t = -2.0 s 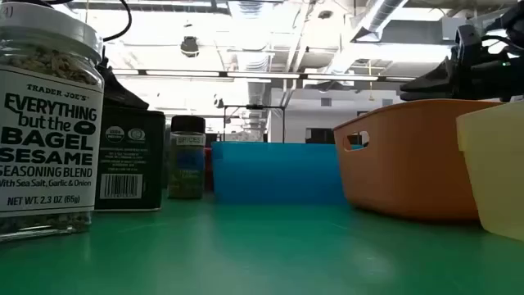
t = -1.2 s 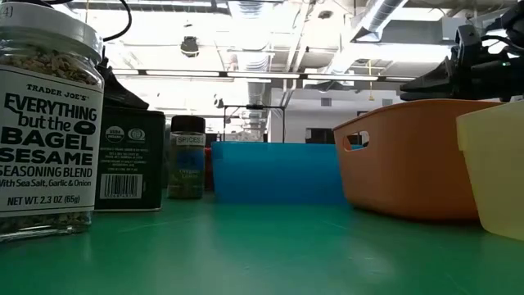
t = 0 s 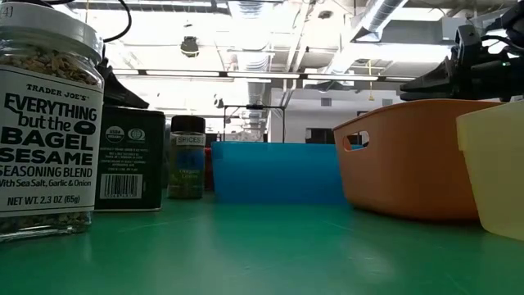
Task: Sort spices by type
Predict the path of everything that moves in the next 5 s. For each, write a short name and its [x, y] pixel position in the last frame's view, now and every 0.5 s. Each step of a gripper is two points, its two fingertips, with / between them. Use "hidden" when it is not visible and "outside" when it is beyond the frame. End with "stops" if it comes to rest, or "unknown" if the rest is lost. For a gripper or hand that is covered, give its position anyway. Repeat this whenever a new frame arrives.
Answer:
oregano jar with black lid: [187, 157] [187, 157] [187, 157] [187, 157] [187, 157] [187, 157] [187, 157] [187, 157] [187, 157] [185, 155] [186, 137]
robot's left gripper: [143, 122]/[147, 109] [148, 102]/[153, 84] [160, 38]/[165, 21] [166, 43]/[172, 32] [173, 44]/[178, 32] [176, 48]/[183, 32] [160, 75]/[163, 57] [191, 109]/[187, 93] [199, 139]/[191, 129] [202, 136]/[196, 130] [195, 113]/[191, 104]
robot's right gripper: [399, 90]/[400, 99] [399, 90]/[400, 99] [411, 32]/[407, 44] [359, 34]/[361, 44] [308, 20]/[311, 29] [311, 15]/[312, 25] [324, 22]/[329, 41] [333, 20]/[341, 38] [348, 24]/[357, 39] [360, 26]/[369, 39] [360, 26]/[370, 38]

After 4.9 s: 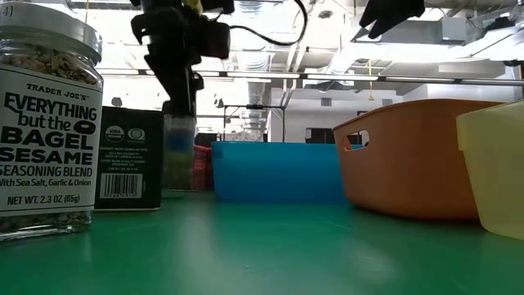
oregano jar with black lid: [178, 145] [215, 105] [244, 124] [240, 149] [246, 165] stops
robot's left gripper: [193, 121]/[188, 113] [225, 88]/[228, 75] [252, 106]/[257, 97] [242, 132]/[247, 128] [250, 97]/[256, 88] [160, 24]/outside outside outside outside outside outside
robot's right gripper: [361, 26]/[370, 38] [359, 25]/[369, 38] [350, 22]/[361, 35] [349, 23]/[360, 36] [349, 25]/[360, 37] [412, 35]/[413, 49] [383, 35]/[389, 47] [374, 37]/[381, 48] stops

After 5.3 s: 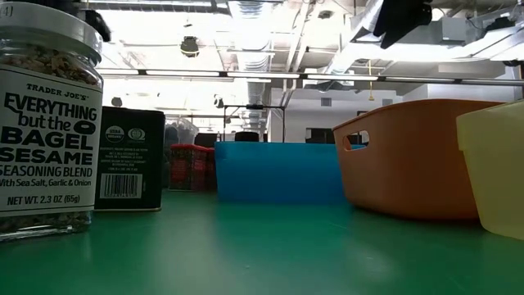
glass spice jar with black lid: hidden hidden [279, 120] [277, 141] [277, 159] [280, 166] stops
robot's left gripper: [68, 62]/[41, 33] [206, 64]/[208, 45] [272, 98]/[276, 89] [268, 141]/[270, 138] [269, 143]/[273, 140] [267, 81]/[273, 73] [238, 70]/[245, 57] [232, 68]/[240, 56] [232, 69]/[239, 57] [232, 69]/[240, 58] [219, 64]/[226, 51]
robot's right gripper: [375, 36]/[383, 49] [377, 32]/[388, 48] [382, 25]/[396, 44] [378, 24]/[394, 42] [377, 24]/[393, 41] [453, 23]/[460, 45] outside outside outside outside outside

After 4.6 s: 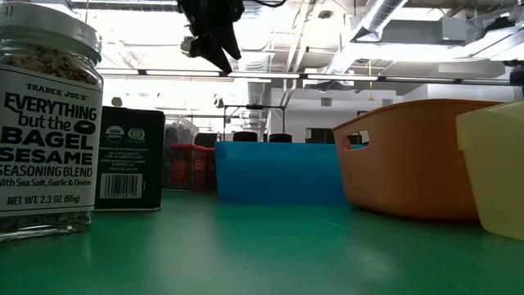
jar of red-orange spice: hidden hidden hidden hidden hidden hidden [384, 26] [308, 36] [279, 31] [273, 24] [272, 18]
orange basket with handles: [429, 160] [429, 160] [429, 160] [426, 146] [422, 148] [417, 154] [413, 159] stops
robot's left gripper: [231, 70]/[239, 58] [218, 65]/[224, 53] [216, 65]/[222, 53] [211, 68]/[216, 56] [212, 67]/[217, 55] [248, 35]/[253, 14] [275, 9]/[277, 4] outside outside/[268, 9] outside/[266, 12] outside/[268, 14]
robot's right gripper: outside outside outside outside outside outside/[517, 96] [383, 8]/[400, 38] [293, 27]/[305, 47] [265, 21]/[271, 41] [261, 9]/[266, 28] outside/[266, 14]

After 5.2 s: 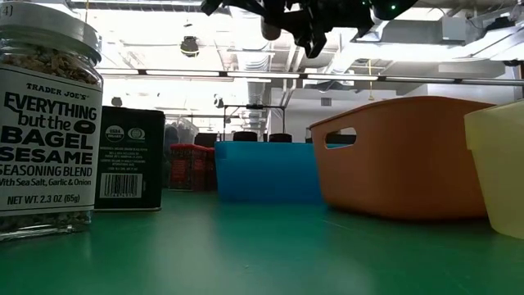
jar of red-orange spice: [273, 16] [273, 14] [278, 18] [282, 24] [283, 39] [282, 77] [288, 151] [295, 164] stops
robot's left gripper: outside/[269, 13] outside/[272, 10] outside/[275, 7] outside/[277, 5] outside/[275, 8] [283, 36]/[280, 44] [282, 45]/[283, 48] [264, 53]/[267, 52] [240, 54]/[244, 49] [208, 52]/[214, 45] [184, 56]/[198, 42]
robot's right gripper: outside/[267, 14] outside/[268, 14] outside/[270, 19] [273, 20]/[281, 49] [288, 47]/[298, 74] [311, 38]/[322, 65] [319, 31]/[333, 60] [323, 48]/[342, 76] [318, 90]/[340, 108] [295, 102]/[316, 112] [292, 117]/[312, 123]

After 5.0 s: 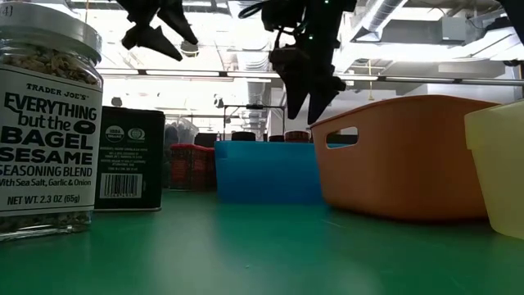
oregano jar with black lid: [243, 165] [243, 165] [243, 165] [243, 165] [247, 165] [252, 165] stops
jar of red-orange spice: [296, 164] [296, 164] [299, 163] [301, 162] [303, 133] [305, 96] [297, 56] [275, 16] hidden hidden hidden
robot's left gripper: [184, 56]/[198, 42] [182, 58]/[196, 44] [182, 58]/[197, 43] [189, 52]/[202, 34] [211, 41]/[223, 22] [219, 38]/[230, 19] [242, 36]/[250, 27] [254, 23]/[264, 11] outside outside outside
robot's right gripper: [292, 117]/[312, 123] [293, 134]/[313, 138] [284, 141]/[302, 146] [292, 144]/[304, 146] [306, 128]/[318, 131] [310, 91]/[322, 98] [299, 31]/[309, 51] outside/[290, 14] outside stops

